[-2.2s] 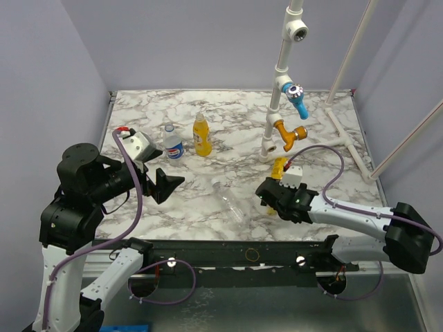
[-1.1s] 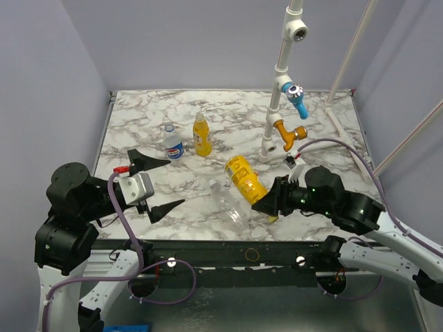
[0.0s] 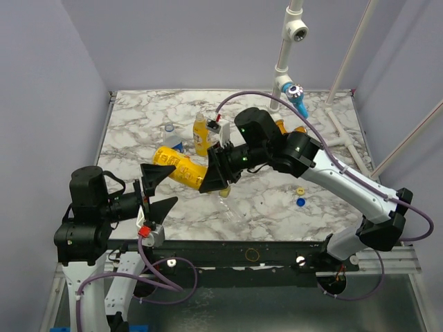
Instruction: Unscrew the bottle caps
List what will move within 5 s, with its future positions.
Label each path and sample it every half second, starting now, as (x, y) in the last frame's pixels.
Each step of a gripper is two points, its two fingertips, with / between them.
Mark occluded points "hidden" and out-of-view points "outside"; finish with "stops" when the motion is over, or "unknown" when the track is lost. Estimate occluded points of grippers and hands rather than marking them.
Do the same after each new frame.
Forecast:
large yellow drink bottle: (187, 171) (179, 175) (171, 179) (168, 158) (166, 150) (166, 151) (162, 158) (166, 162) (174, 171) (174, 172) (169, 159)
yellow bottle cap: (224, 192) (217, 190) (210, 189) (196, 141) (183, 115) hidden hidden hidden (188, 129) hidden hidden
robot's left gripper: (177, 168)/(180, 197) (178, 163)/(180, 191) (177, 171)/(179, 189) (169, 150)/(180, 166) (168, 141)/(179, 155) (168, 142)/(180, 156) (171, 129)/(186, 149) (179, 137)/(184, 148) (196, 158)/(194, 173) (195, 152)/(196, 166) (184, 133)/(191, 145)
robot's right gripper: (201, 190)/(206, 185) (187, 198)/(193, 192) (182, 196)/(192, 184) (200, 137)/(218, 122) (175, 116)/(193, 106) (172, 112)/(176, 110) (163, 119)/(169, 115) (160, 118)/(166, 113) (177, 147)/(175, 136) (163, 132)/(175, 104) (164, 118)/(177, 104)

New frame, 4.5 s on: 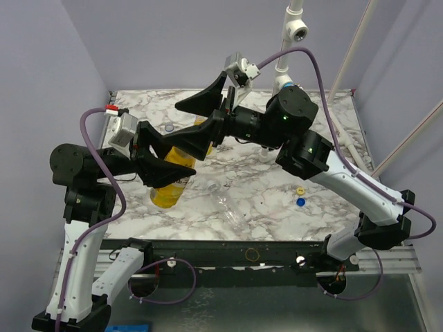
large yellow drink bottle: (174, 172) (169, 160) (166, 153) (166, 154) (170, 164) (177, 179) (177, 170) (173, 162) (175, 166) (177, 170) (178, 165)
robot's left gripper: (196, 154)/(196, 168) (185, 133)/(192, 146) (180, 130)/(189, 142) (179, 130)/(187, 142) (185, 133)/(192, 145) (202, 169)/(198, 182) (197, 146)/(201, 158) (185, 138)/(193, 149) (185, 134)/(193, 145) (200, 143)/(202, 157) (206, 153)/(203, 166)
robot's right gripper: (164, 136)/(175, 106) (164, 117)/(177, 103) (166, 120)/(175, 113) (164, 119)/(174, 110) (167, 122)/(172, 115) (184, 165)/(181, 153) (168, 129)/(185, 103) (160, 117)/(176, 106) (169, 122)/(176, 118) (175, 138)/(178, 128) (184, 170)/(181, 132)

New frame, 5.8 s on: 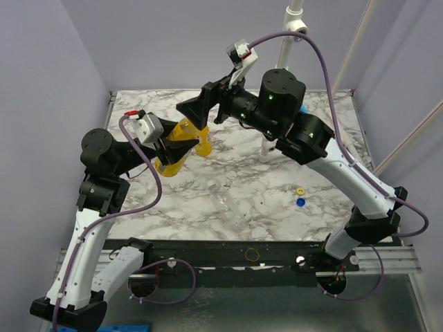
large yellow drink bottle: (177, 145) (172, 145) (175, 144) (180, 153) (186, 173) (190, 155) (185, 138) (182, 135) (183, 134) (186, 136) (189, 142)
yellow bottle cap: hidden hidden hidden (190, 116) (204, 145) hidden hidden hidden hidden hidden hidden
robot's left gripper: (192, 126)/(199, 138) (184, 123)/(193, 134) (184, 120)/(192, 130) (202, 129)/(205, 142) (209, 164)/(205, 179) (207, 131)/(210, 144) (195, 117)/(203, 129) (192, 112)/(201, 123) (193, 111)/(201, 121) (204, 117)/(209, 130) (209, 148)/(206, 164)
robot's right gripper: (177, 106)/(200, 90) (172, 109)/(187, 99) (175, 106)/(181, 102) (181, 118)/(181, 108) (199, 161)/(188, 149) (184, 100)/(195, 74) (175, 91)/(187, 82) (176, 97)/(184, 92) (174, 92)/(181, 87) (178, 100)/(180, 92) (192, 152)/(183, 140)

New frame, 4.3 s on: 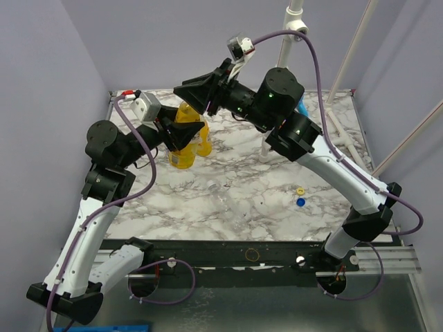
large yellow drink bottle: (185, 133) (188, 139) (191, 145) (190, 141) (187, 132) (184, 125) (184, 125) (188, 138) (194, 157) (194, 148) (189, 133)
yellow bottle cap: hidden hidden (206, 111) hidden hidden hidden hidden hidden (212, 121) (215, 118) hidden
robot's left gripper: (196, 112)/(204, 122) (209, 134)/(209, 150) (210, 149)/(207, 165) (206, 112)/(211, 125) (200, 104)/(207, 117) (198, 99)/(206, 111) (197, 100)/(206, 111) (202, 107)/(209, 119) (215, 153)/(211, 168) (210, 119)/(215, 131) (202, 109)/(210, 120)
robot's right gripper: (174, 91)/(180, 85) (185, 131)/(180, 119) (199, 160)/(179, 136) (192, 88)/(200, 55) (179, 82)/(196, 66) (176, 87)/(188, 77) (176, 82)/(186, 73) (176, 89)/(181, 82) (194, 152)/(187, 140) (181, 94)/(196, 66) (185, 84)/(199, 73)

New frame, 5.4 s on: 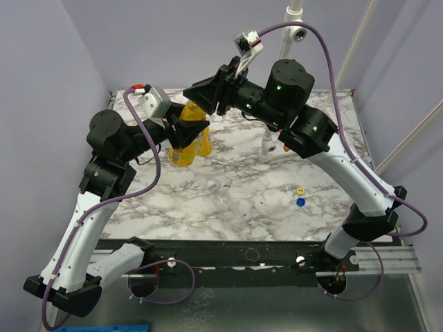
large yellow drink bottle: (188, 133) (191, 141) (192, 163) (192, 146) (186, 136) (189, 144) (193, 157) (195, 151) (188, 138) (188, 138) (192, 161)
yellow bottle cap: hidden (202, 100) (212, 129) (208, 113) hidden hidden hidden (217, 118) hidden hidden (219, 138)
robot's left gripper: (201, 109)/(209, 120) (205, 116)/(212, 128) (215, 154)/(212, 169) (210, 125)/(215, 138) (200, 114)/(208, 126) (205, 119)/(211, 131) (216, 157)/(212, 172) (215, 133)/(218, 146) (203, 116)/(210, 129) (205, 118)/(212, 130) (218, 159)/(213, 172)
robot's right gripper: (184, 91)/(192, 86) (185, 101)/(190, 94) (203, 158)/(192, 140) (193, 94)/(209, 69) (187, 99)/(202, 87) (189, 104)/(194, 98) (204, 156)/(198, 143) (209, 121)/(216, 85) (189, 102)/(206, 87) (192, 102)/(198, 96) (207, 154)/(202, 142)

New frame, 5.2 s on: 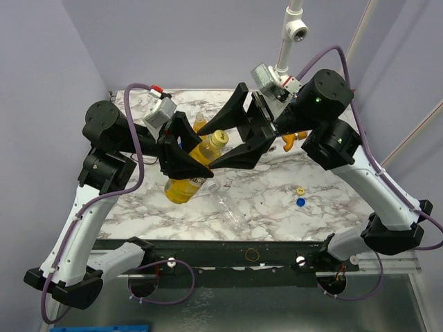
large yellow drink bottle: (194, 169) (193, 150) (190, 136) (192, 151) (193, 166) (194, 148) (191, 140) (192, 144) (192, 158) (190, 171) (190, 172)
yellow bottle cap: (219, 138) hidden hidden hidden (216, 144) hidden hidden hidden (228, 103) hidden hidden
robot's left gripper: (218, 159)/(213, 172) (210, 119)/(216, 132) (205, 112)/(212, 124) (215, 133)/(217, 146) (217, 164)/(212, 177) (211, 122)/(216, 134) (205, 117)/(212, 129) (208, 123)/(214, 135) (210, 136)/(214, 149) (207, 156)/(211, 168) (208, 157)/(212, 170)
robot's right gripper: (209, 163)/(198, 133) (199, 103)/(217, 79) (193, 99)/(206, 88) (198, 117)/(200, 109) (207, 164)/(198, 128) (198, 99)/(218, 78) (190, 98)/(203, 89) (196, 101)/(200, 95) (228, 139)/(231, 131) (262, 208)/(268, 207) (272, 202)/(283, 204)

